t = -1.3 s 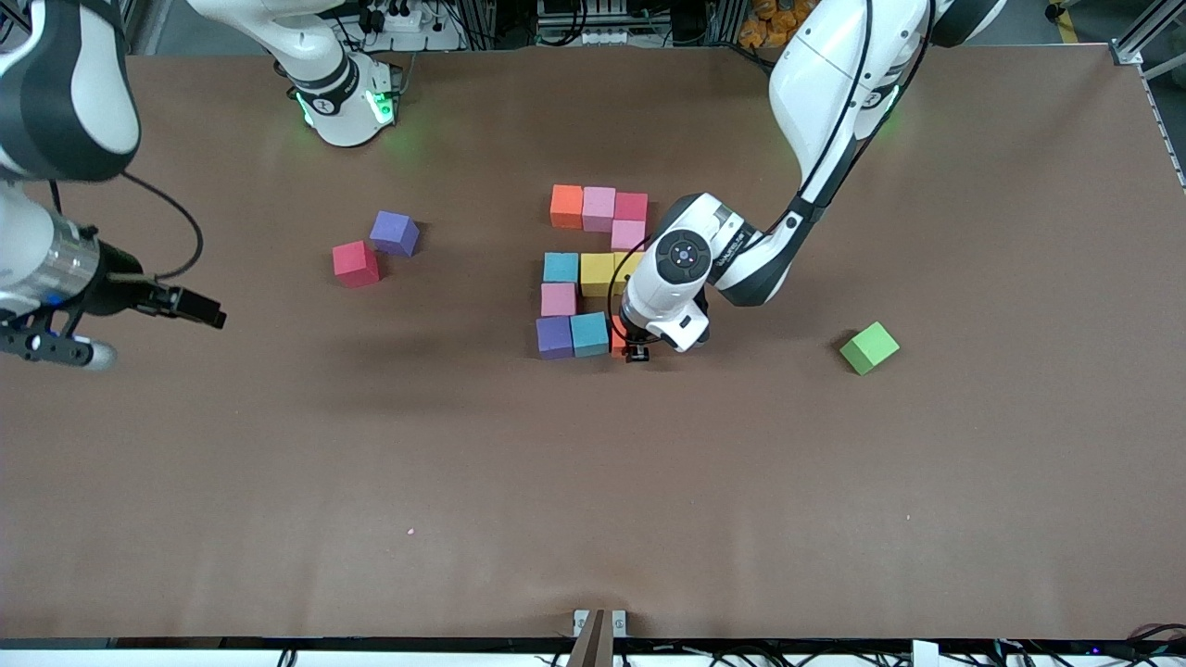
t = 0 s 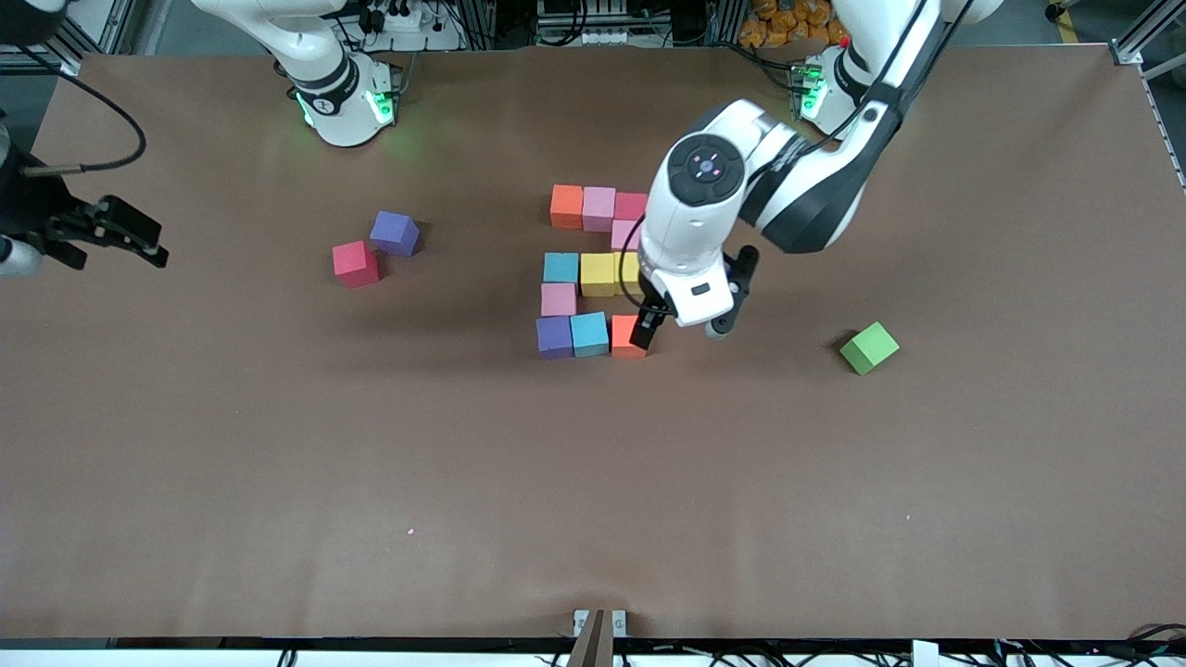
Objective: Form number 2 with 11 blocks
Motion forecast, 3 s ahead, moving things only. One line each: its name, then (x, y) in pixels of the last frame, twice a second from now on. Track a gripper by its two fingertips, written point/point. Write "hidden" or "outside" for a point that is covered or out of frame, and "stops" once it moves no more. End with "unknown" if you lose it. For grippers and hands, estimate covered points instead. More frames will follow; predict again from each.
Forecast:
robot's left gripper: (642, 340)/(663, 289) (720, 318)/(767, 278) (816, 289)/(882, 268) (899, 271)/(973, 261) (916, 261)/(990, 252) (920, 260)/(993, 251) (935, 224)/(1012, 215)
robot's right gripper: (91, 265)/(165, 263) (72, 241)/(149, 239) stops

